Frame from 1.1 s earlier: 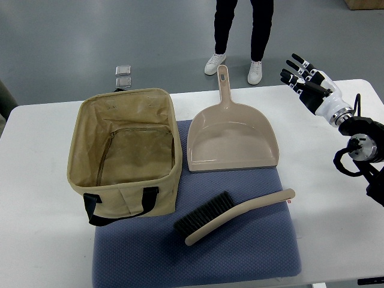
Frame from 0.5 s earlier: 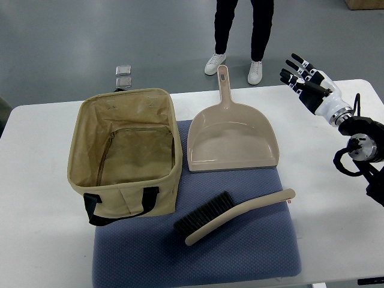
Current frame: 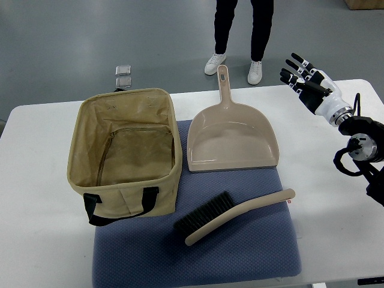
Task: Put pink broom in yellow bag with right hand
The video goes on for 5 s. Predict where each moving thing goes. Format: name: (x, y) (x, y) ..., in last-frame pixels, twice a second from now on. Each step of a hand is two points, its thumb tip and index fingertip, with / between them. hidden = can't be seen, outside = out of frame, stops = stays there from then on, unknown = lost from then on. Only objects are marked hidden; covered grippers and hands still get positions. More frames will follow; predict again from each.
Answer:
pink hand broom with black bristles: (230, 215) (230, 215) (230, 215) (230, 215) (230, 215) (230, 215) (230, 215) (230, 215) (229, 216) (228, 216) (235, 185)
white and black five-fingered robot hand: (282, 79)/(293, 55) (282, 77)/(293, 53) (280, 75)/(291, 51) (279, 72)/(286, 43) (275, 107)/(266, 75) (267, 169)/(235, 135) (268, 201)/(229, 173) (270, 209)/(236, 191) (268, 209)/(241, 196) (265, 205)/(245, 195) (272, 168)/(257, 160)

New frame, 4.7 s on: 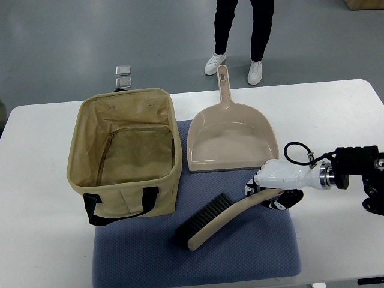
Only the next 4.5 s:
pink hand broom with black bristles: (227, 217) (240, 164) (231, 105) (199, 65) (142, 112) (136, 134) (147, 136) (151, 136) stops
white and black five-fingered robot hand: (264, 204)/(247, 194) (277, 144)/(263, 137) (273, 82)/(256, 72) (244, 38)/(223, 26) (174, 73)/(158, 68) (165, 90)/(147, 82) (187, 74)/(161, 45) (224, 57)/(212, 18) (262, 57)/(266, 26) (274, 67)/(284, 42)

